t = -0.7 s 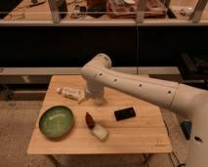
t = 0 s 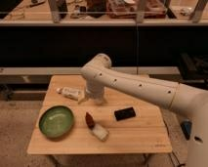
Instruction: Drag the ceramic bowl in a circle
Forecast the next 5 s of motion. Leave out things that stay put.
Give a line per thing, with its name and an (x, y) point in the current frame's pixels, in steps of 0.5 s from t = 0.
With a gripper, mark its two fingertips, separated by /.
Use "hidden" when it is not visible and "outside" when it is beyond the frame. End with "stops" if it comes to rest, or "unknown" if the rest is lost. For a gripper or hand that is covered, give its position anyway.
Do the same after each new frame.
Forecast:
robot's right gripper: (103, 103)/(79, 104) (103, 103)/(79, 104) (103, 103)/(79, 104) (93, 103)/(79, 105) (92, 103)/(78, 105) (87, 103)/(74, 106) (85, 103)/(72, 106) (85, 103)/(72, 105) (85, 104)/(71, 106) (80, 103)/(67, 105) (82, 104)/(69, 107)

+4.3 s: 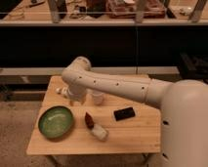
robot's right gripper: (82, 103)/(68, 106) (80, 104)/(67, 107) (80, 104)/(67, 107) (81, 104)/(68, 107) (79, 104)/(66, 108) (78, 105)/(66, 109) (77, 104)/(65, 108) (76, 106)/(64, 110) (75, 104)/(63, 109) (75, 104)/(63, 108) (78, 102)/(66, 107)

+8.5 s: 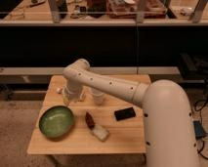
green ceramic bowl: (57, 122) (57, 122) (57, 122) (57, 122) (58, 121) (59, 121) (60, 120) stops
robot's right gripper: (75, 101)/(64, 107) (74, 102)/(63, 108) (77, 101)/(61, 111) (77, 106)/(61, 117) (76, 109)/(66, 116) (71, 110)/(64, 115) (76, 107)/(69, 112) (76, 106)/(69, 111) (80, 107)/(72, 113) (84, 106)/(72, 114) (79, 104)/(64, 114)

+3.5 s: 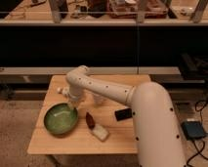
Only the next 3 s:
robot's right gripper: (76, 106)/(69, 111) (80, 107)/(72, 113) (84, 106)/(72, 114) (79, 104)/(64, 114) (72, 110)/(64, 116) (71, 111)/(70, 111) (76, 112)/(75, 113)

